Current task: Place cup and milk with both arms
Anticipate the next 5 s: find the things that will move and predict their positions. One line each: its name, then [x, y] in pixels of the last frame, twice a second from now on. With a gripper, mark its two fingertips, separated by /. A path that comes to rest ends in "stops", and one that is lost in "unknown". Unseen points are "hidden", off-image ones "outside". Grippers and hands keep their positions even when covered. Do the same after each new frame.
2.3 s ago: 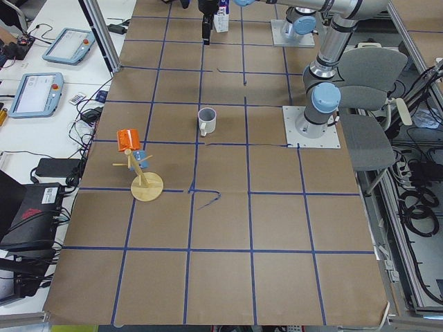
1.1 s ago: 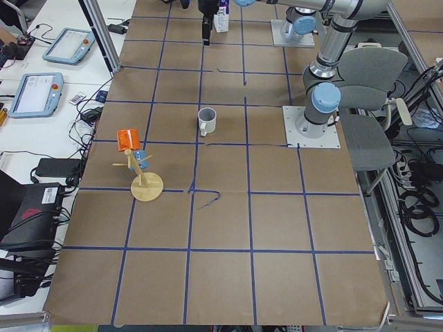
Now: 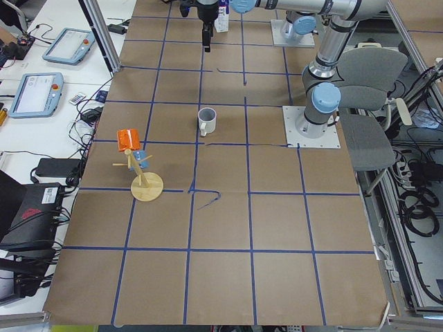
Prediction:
white mug: [207, 121] [207, 121] [207, 121] [207, 121] [206, 120] [205, 118] [212, 101] [222, 76] [238, 63] stops
left gripper: [207, 52]/[207, 48] [204, 77]/[203, 73] [202, 99]/[201, 94] [205, 111]/[204, 106] [206, 111]/[205, 106] [207, 109]/[206, 105] [213, 92]/[212, 89] [223, 67]/[222, 64] [239, 54]/[238, 51] [236, 55]/[235, 51] [229, 58]/[228, 54]

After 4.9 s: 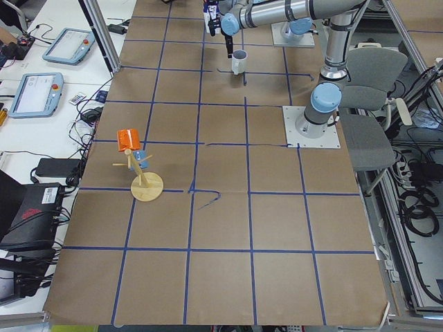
blue and white milk carton: [211, 15] [219, 23] [228, 31] [235, 38] [235, 41] [235, 43] [237, 43] stops
left gripper: [230, 58]/[229, 55] [221, 53]/[221, 50] [213, 49]/[212, 45] [206, 45]/[206, 42] stops
right gripper: [211, 4]/[211, 1] [219, 12]/[219, 9] [227, 21]/[227, 18] [234, 28]/[233, 25] [234, 31]/[233, 28] [234, 34]/[233, 31] [235, 35]/[234, 31] [237, 35]/[236, 31] outside outside outside

